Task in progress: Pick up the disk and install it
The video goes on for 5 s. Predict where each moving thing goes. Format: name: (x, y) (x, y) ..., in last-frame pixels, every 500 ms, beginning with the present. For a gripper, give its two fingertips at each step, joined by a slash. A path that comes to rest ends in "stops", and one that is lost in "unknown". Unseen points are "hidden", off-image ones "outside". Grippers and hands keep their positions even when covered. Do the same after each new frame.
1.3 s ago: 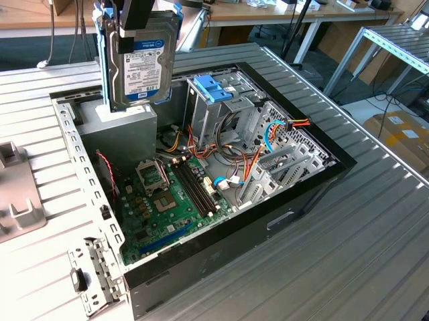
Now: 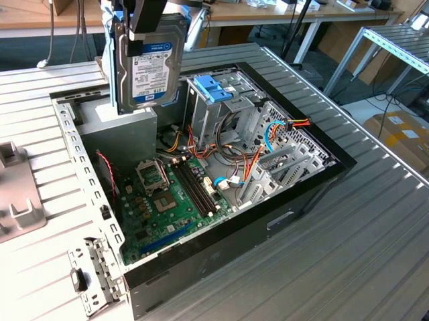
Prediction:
hard disk in blue caddy: (146, 62) (149, 63) (152, 64) (155, 65) (158, 66) (163, 68) (169, 70) (175, 72) (180, 74) (185, 76) (188, 78)
gripper: (126, 45)/(135, 56) (130, 46)/(138, 57) (132, 47)/(141, 58) (135, 47)/(143, 58) (137, 48)/(146, 59) (140, 49)/(149, 61) (144, 51)/(153, 62) (163, 58)/(172, 69) (165, 59)/(175, 70) (168, 60)/(177, 71) (171, 62)/(181, 73)

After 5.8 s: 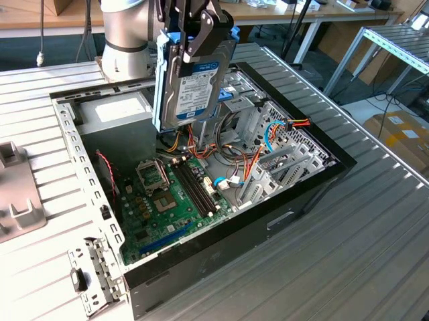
hard disk in blue caddy: (192, 81) (197, 82) (200, 83) (204, 85) (207, 86) (210, 87) (213, 88) (217, 89) (221, 90) (225, 91) (229, 92)
gripper: (175, 64)/(185, 75) (180, 65)/(190, 77) (184, 66)/(194, 78) (188, 67)/(198, 79) (191, 68)/(202, 80) (195, 69)/(205, 81) (198, 70)/(209, 82) (202, 71)/(213, 83) (206, 72)/(216, 84) (211, 73)/(221, 85) (215, 74)/(226, 86)

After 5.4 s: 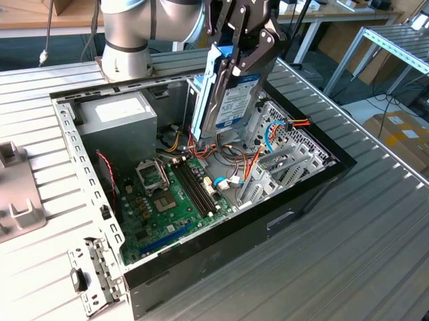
hard disk in blue caddy: (232, 93) (236, 94) (240, 94) (244, 95) (249, 96) (252, 96) (255, 97) (258, 98) (261, 100) (264, 103) (267, 106)
gripper: (220, 75)/(231, 87) (224, 76)/(235, 87) (228, 76)/(239, 88) (232, 77)/(244, 88) (238, 77)/(249, 89) (242, 79)/(254, 90) (246, 79)/(257, 91) (249, 81)/(261, 92) (252, 83)/(264, 94) (256, 86)/(268, 98) (259, 89)/(271, 101)

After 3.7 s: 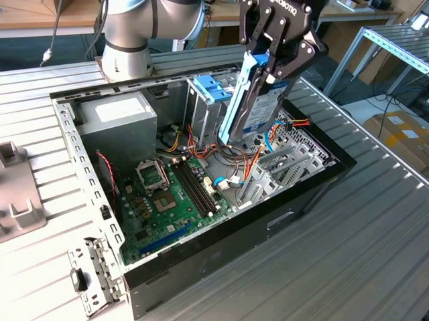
hard disk in blue caddy: (259, 98) (262, 101) (265, 104) (268, 107) (271, 110) (275, 113) (279, 115) (284, 118) (289, 122) (294, 123) (299, 123)
gripper: (250, 81)/(262, 93) (254, 84)/(266, 96) (257, 87)/(269, 99) (260, 90)/(272, 102) (264, 93)/(276, 105) (267, 96)/(280, 108) (272, 99)/(285, 111) (277, 101)/(289, 113) (283, 105)/(296, 117) (288, 106)/(301, 119) (293, 105)/(306, 118)

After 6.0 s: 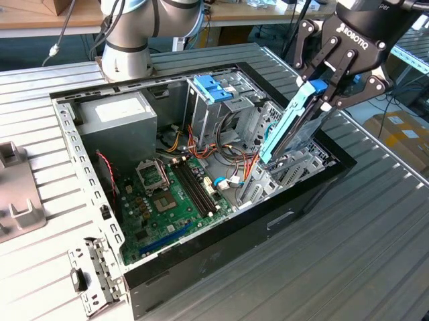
hard disk in blue caddy: (304, 121) (307, 119) (315, 116) (321, 115) (324, 114) (328, 112) (332, 110) (335, 109) (338, 108) (341, 107) (344, 106)
gripper: (299, 103)/(312, 116) (303, 100)/(316, 113) (310, 98)/(323, 111) (317, 97)/(330, 109) (322, 96)/(335, 108) (325, 92)/(338, 104) (329, 91)/(342, 103) (334, 89)/(347, 101) (339, 88)/(352, 99) (342, 87)/(355, 98) (342, 87)/(355, 98)

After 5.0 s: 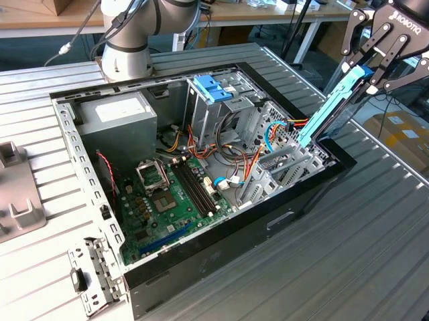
hard disk in blue caddy: (344, 106) (344, 106) (342, 106) (339, 106) (337, 107) (334, 109) (328, 114) (325, 118) (322, 120) (317, 123) (314, 125)
gripper: (342, 87)/(355, 98) (342, 87)/(355, 98) (341, 87)/(354, 99) (339, 86)/(351, 98) (336, 88)/(348, 100) (331, 90)/(343, 102) (327, 93)/(340, 106) (323, 99)/(336, 112) (320, 101)/(333, 114) (314, 104)/(327, 118) (311, 107)/(324, 120)

